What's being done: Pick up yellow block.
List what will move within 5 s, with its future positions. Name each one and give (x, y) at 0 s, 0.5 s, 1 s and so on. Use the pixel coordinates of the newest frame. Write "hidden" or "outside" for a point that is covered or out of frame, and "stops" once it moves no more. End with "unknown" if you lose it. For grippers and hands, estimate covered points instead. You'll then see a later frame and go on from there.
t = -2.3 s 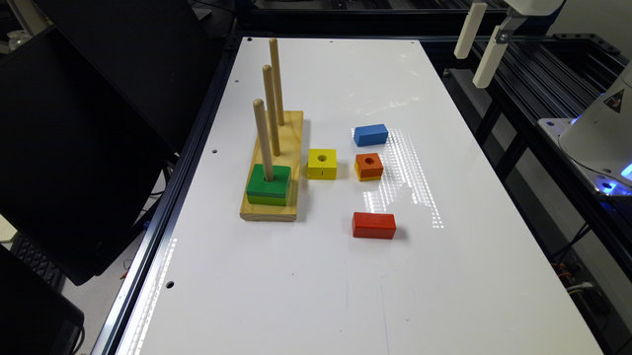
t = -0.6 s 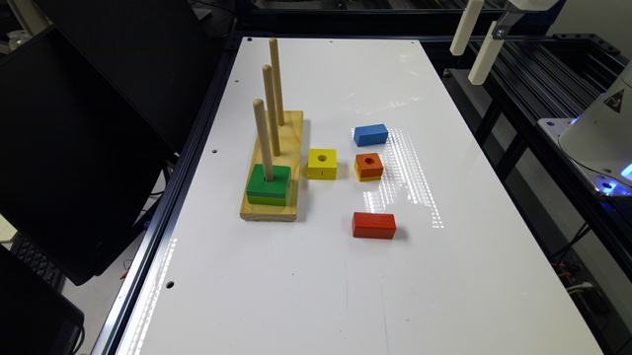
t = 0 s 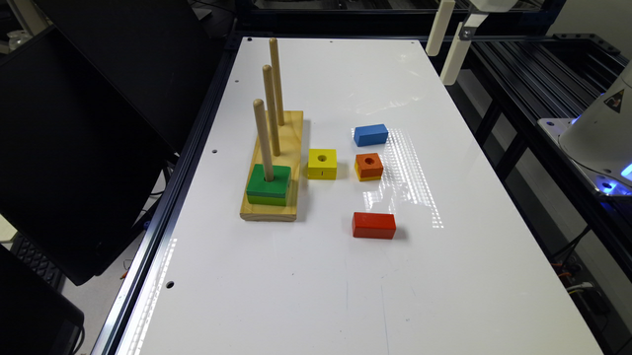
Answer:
gripper: (434, 57) (426, 54) (406, 55) (388, 55) (377, 62) (363, 67) (357, 70) (336, 83) (333, 88) (331, 97) (328, 109)

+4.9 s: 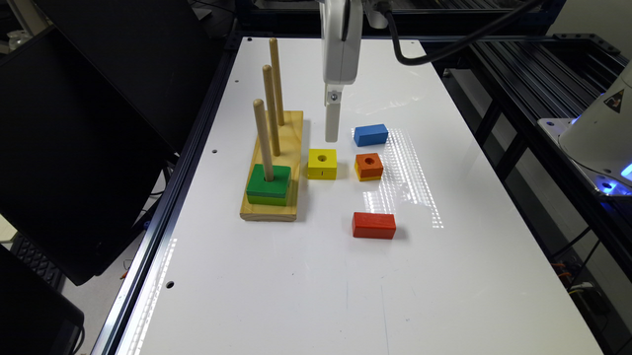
gripper: (329, 110) (324, 105) (320, 120) (316, 125) (317, 132) (316, 141) (316, 141) (316, 154) (316, 160) stops

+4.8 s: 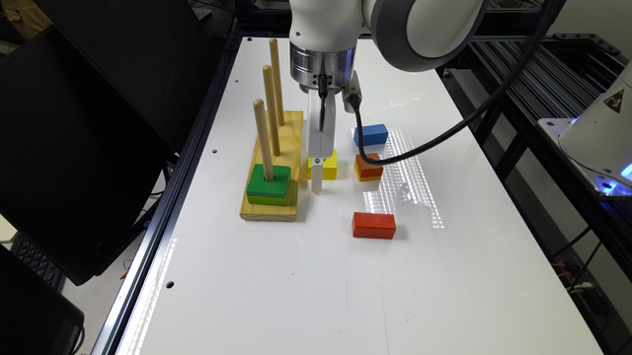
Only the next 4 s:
yellow block with hole: (322, 164) (322, 166) (322, 166) (322, 166) (322, 162) (323, 149) (324, 137) (325, 120) (327, 103)
gripper: (316, 161) (316, 161) (316, 161) (316, 161) (316, 161) (314, 151) (314, 143) (317, 126) (320, 102)

